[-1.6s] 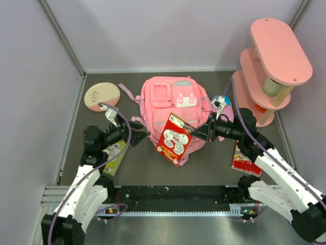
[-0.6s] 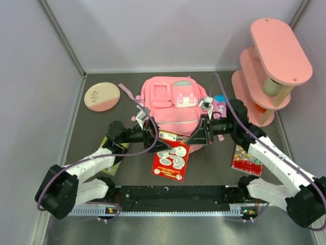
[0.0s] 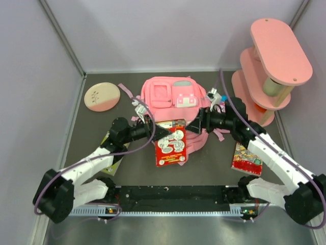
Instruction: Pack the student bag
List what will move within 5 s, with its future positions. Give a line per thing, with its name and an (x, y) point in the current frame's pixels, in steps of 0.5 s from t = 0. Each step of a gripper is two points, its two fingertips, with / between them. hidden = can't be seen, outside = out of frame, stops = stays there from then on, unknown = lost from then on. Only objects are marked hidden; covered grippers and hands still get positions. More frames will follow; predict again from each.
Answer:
red book with white speech bubbles: (171, 143) (166, 138) (161, 134) (158, 131) (158, 131) (163, 130) (207, 119) (224, 119) (227, 123) (229, 125) (226, 132)
robot's left gripper: (170, 130)/(171, 131) (151, 124)/(152, 124) (150, 120)/(150, 120) (150, 121)/(150, 121) (150, 121)/(150, 121) (151, 122)/(152, 122) (158, 126)/(171, 131) (173, 140)/(182, 154) (175, 139)/(179, 145) (175, 139)/(175, 139) (170, 119)/(170, 119)
robot's right gripper: (186, 128)/(194, 125) (183, 147)/(190, 147) (171, 144)/(175, 146) (167, 139)/(168, 139) (161, 137)/(162, 138) (164, 140)/(165, 140) (210, 124)/(211, 125) (226, 131)/(228, 132) (225, 133)/(227, 134) (227, 135)/(228, 135) (229, 139)/(231, 140)

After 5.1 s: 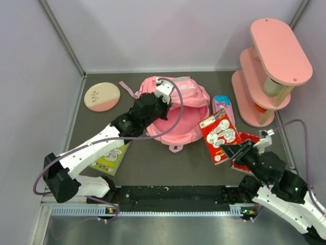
red book with white speech bubbles: (221, 136) (202, 137) (187, 139) (189, 145) (191, 146) (188, 136) (180, 125) hidden hidden (175, 113) hidden
pink backpack: (174, 111) (174, 112) (174, 114) (174, 116) (173, 118) (174, 121) (174, 122) (173, 123) (172, 123) (171, 123) (178, 126)
robot's left gripper: (171, 104)/(171, 104) (171, 104)/(171, 104) (173, 111)/(173, 111) (171, 107)/(171, 107) (172, 109)/(172, 109) (175, 118)/(175, 118) (176, 117)/(176, 117) (174, 118)/(174, 118) (173, 118)/(173, 118) (172, 120)/(172, 120) (171, 122)/(171, 122)
robot's right gripper: (221, 145)/(222, 146) (200, 150)/(201, 151) (188, 149)/(188, 149) (193, 154)/(193, 155) (193, 153)/(194, 154) (189, 141)/(189, 142) (174, 127)/(174, 128) (170, 120)/(170, 121) (168, 116)/(169, 117) (168, 118)/(170, 129) (173, 127)/(176, 137)

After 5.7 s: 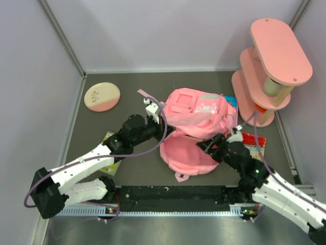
red book with colourful illustration: (249, 154) (249, 154) (249, 154) (249, 154) (249, 154) (245, 150) (240, 145) (240, 145) (239, 144) (234, 146) (229, 148)
pink backpack: (197, 131) (184, 126) (170, 123) stops
robot's left gripper: (174, 127)/(174, 127) (167, 130)/(167, 130) (156, 129)/(156, 129) (150, 132)/(164, 135) (163, 131)/(175, 135) (187, 129)/(198, 135) (215, 135)/(225, 140) (224, 144)/(233, 148) (225, 144)/(233, 148) (214, 150)/(221, 152) (212, 146)/(221, 149)
robot's right gripper: (197, 143)/(205, 149) (200, 145)/(213, 153) (193, 129)/(205, 136) (236, 133)/(250, 147) (262, 148)/(269, 166) (251, 145)/(259, 160) (244, 141)/(252, 156) (243, 140)/(252, 154) (242, 140)/(250, 154) (234, 145)/(241, 158) (232, 147)/(239, 160)

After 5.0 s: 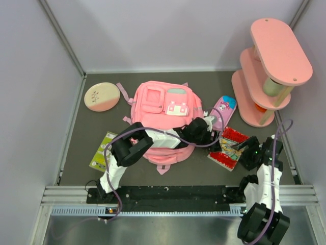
red book with colourful illustration: (229, 149) (228, 148) (224, 146) (223, 145) (223, 145) (223, 145) (224, 145) (224, 144) (221, 137) (212, 131) (207, 130)
robot's left gripper: (212, 146)/(221, 149) (215, 147)/(221, 149) (217, 147)/(220, 148) (215, 143)/(222, 145) (208, 141)/(217, 144) (211, 142)/(218, 145) (211, 143)/(217, 145) (207, 139)/(217, 143) (197, 124)/(207, 128) (205, 122)/(211, 125) (205, 121)/(206, 121)
robot's right gripper: (232, 147)/(239, 160) (234, 150)/(238, 159) (234, 153)/(237, 157) (234, 151)/(235, 154) (231, 145)/(238, 158) (230, 145)/(234, 154) (231, 147)/(232, 149) (232, 144)/(233, 146) (230, 136)/(230, 137) (221, 131)/(222, 132) (215, 134)/(216, 134)

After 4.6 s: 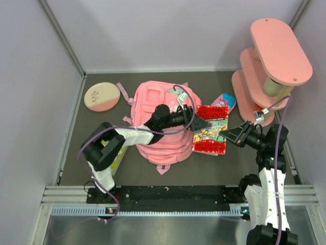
red book with colourful illustration: (210, 130) (206, 131) (175, 120) (169, 118) (164, 117) (160, 118) (161, 119) (180, 119) (209, 124) (213, 130) (212, 132)
robot's left gripper: (205, 121)/(210, 123) (204, 121)/(205, 121) (170, 111)/(172, 111) (159, 114)/(161, 114) (154, 111)/(156, 111) (153, 113)/(154, 112) (151, 114)/(153, 113) (143, 121)/(158, 122) (154, 142)/(167, 153) (150, 143)/(163, 156) (152, 138)/(164, 151)
robot's right gripper: (220, 132)/(220, 133) (215, 134)/(216, 135) (210, 132)/(217, 138) (185, 138)/(190, 144) (173, 131)/(174, 138) (165, 127)/(166, 133) (166, 129)/(166, 130) (185, 126)/(186, 127) (211, 133)/(213, 134) (219, 139)/(220, 140) (213, 142)/(215, 143)

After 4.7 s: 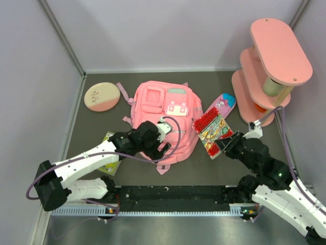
red book with colourful illustration: (213, 132) (210, 133) (209, 133) (209, 133) (218, 130) (226, 128) (215, 126) (189, 126) (183, 119) (177, 112) (175, 113)
pink backpack: (168, 122) (168, 122) (168, 122) (168, 121) (168, 118) (169, 114) (170, 113) (170, 113) (170, 114) stops
robot's left gripper: (150, 143)/(162, 156) (155, 139)/(165, 152) (155, 148)/(161, 157) (157, 150)/(161, 156) (163, 149)/(163, 149) (170, 122)/(170, 122) (170, 106)/(170, 106) (171, 108)/(171, 108) (172, 108)/(172, 108) (173, 108)/(173, 108) (173, 111)/(173, 111)
robot's right gripper: (216, 141)/(218, 142) (212, 140)/(214, 141) (211, 140)/(213, 141) (211, 139)/(213, 140) (211, 139)/(214, 140) (231, 133)/(233, 134) (212, 142)/(214, 143) (193, 133)/(194, 134) (186, 125)/(187, 127) (175, 115)/(176, 117) (173, 117)/(176, 125)

